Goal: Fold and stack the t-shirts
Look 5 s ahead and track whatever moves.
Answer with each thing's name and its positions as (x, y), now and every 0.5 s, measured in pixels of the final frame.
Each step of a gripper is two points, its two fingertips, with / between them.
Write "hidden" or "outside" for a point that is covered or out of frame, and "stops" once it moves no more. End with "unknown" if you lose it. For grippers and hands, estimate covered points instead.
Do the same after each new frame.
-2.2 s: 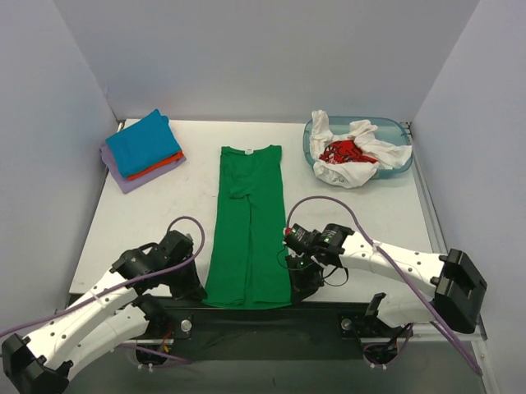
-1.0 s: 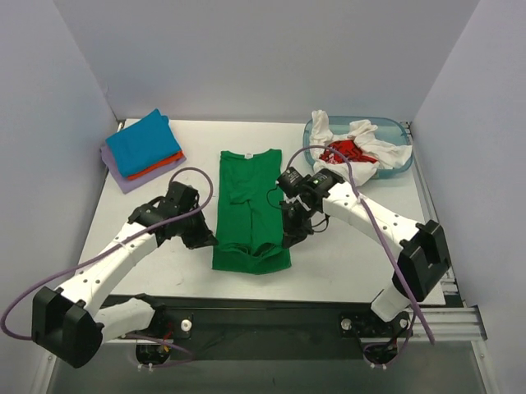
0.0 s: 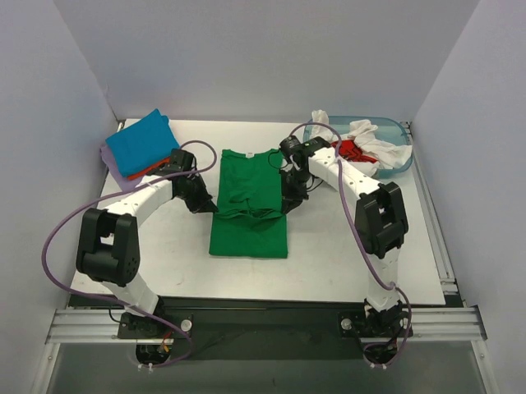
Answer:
robot's left gripper: (217, 210)/(217, 210) (210, 205)/(224, 197) (204, 220)/(218, 212) (200, 243)/(213, 236) (199, 251)/(211, 244) (199, 251)/(211, 244) (205, 254)/(215, 248) (213, 254)/(215, 253) (212, 252)/(212, 252) (210, 254)/(210, 254) (207, 255)/(207, 255)
robot's right gripper: (283, 212)/(286, 212) (272, 200)/(287, 202) (276, 209)/(292, 211) (278, 241)/(293, 243) (279, 250)/(290, 251) (281, 255)/(287, 256) (281, 256)/(285, 256) (281, 256)/(285, 256) (283, 256)/(286, 256) (286, 255)/(289, 256) (288, 254)/(291, 254)

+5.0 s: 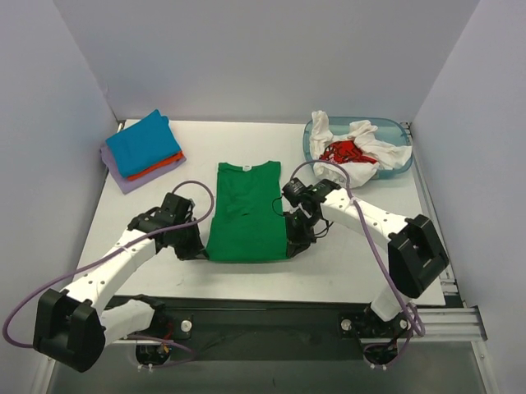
green t-shirt: (247, 216) (245, 228) (247, 230) (251, 225) (251, 221) (251, 218) (251, 207) stops
robot's left gripper: (207, 256)/(207, 256) (200, 266)/(200, 266) (200, 262)/(200, 262) (207, 239)/(207, 239) (205, 221)/(205, 221) (207, 212)/(207, 212) (199, 196)/(214, 183) (205, 213)/(220, 200) (212, 218)/(225, 204) (215, 217)/(228, 204) (232, 210)/(244, 200)
robot's right gripper: (288, 254)/(291, 255) (292, 262)/(295, 262) (292, 248)/(295, 248) (294, 223)/(297, 223) (286, 202)/(289, 202) (283, 192)/(286, 192) (272, 171)/(294, 178) (268, 182)/(290, 187) (253, 199)/(273, 204) (255, 211)/(275, 216) (255, 211)/(275, 216)

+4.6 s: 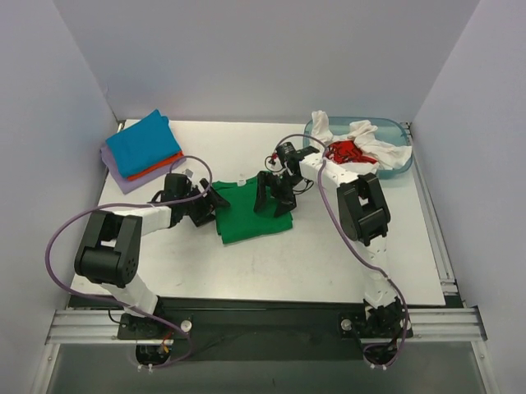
green t-shirt: (251, 207) (256, 207) (255, 206) (240, 196) (220, 174) (203, 146) (187, 127) (154, 121) (152, 131) (147, 141) (146, 141)
robot's left gripper: (215, 217)/(229, 204) (239, 209)/(247, 203) (237, 206)/(240, 205) (221, 189)/(224, 189) (205, 162)/(208, 162) (195, 138)/(198, 138) (180, 114)/(182, 114) (143, 109)/(145, 107) (137, 120)/(139, 118) (111, 144)/(132, 132) (107, 162)/(132, 150)
robot's right gripper: (255, 211)/(275, 216) (255, 211)/(275, 216) (255, 210)/(276, 215) (273, 220)/(296, 224) (279, 226)/(302, 229) (286, 237)/(310, 239) (285, 242)/(309, 244) (283, 246)/(307, 246) (282, 246)/(307, 246) (280, 236)/(306, 237) (282, 223)/(309, 223)

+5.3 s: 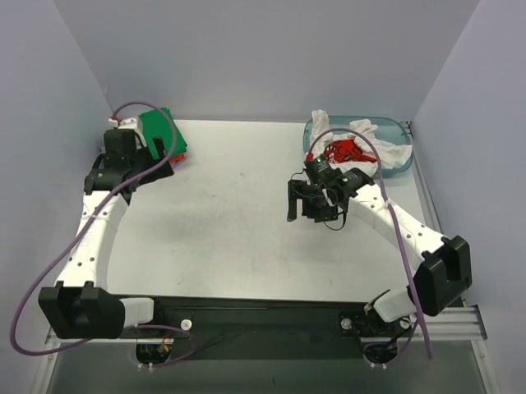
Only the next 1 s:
robot's left gripper: (142, 175)/(170, 167) (173, 207)/(200, 202) unknown

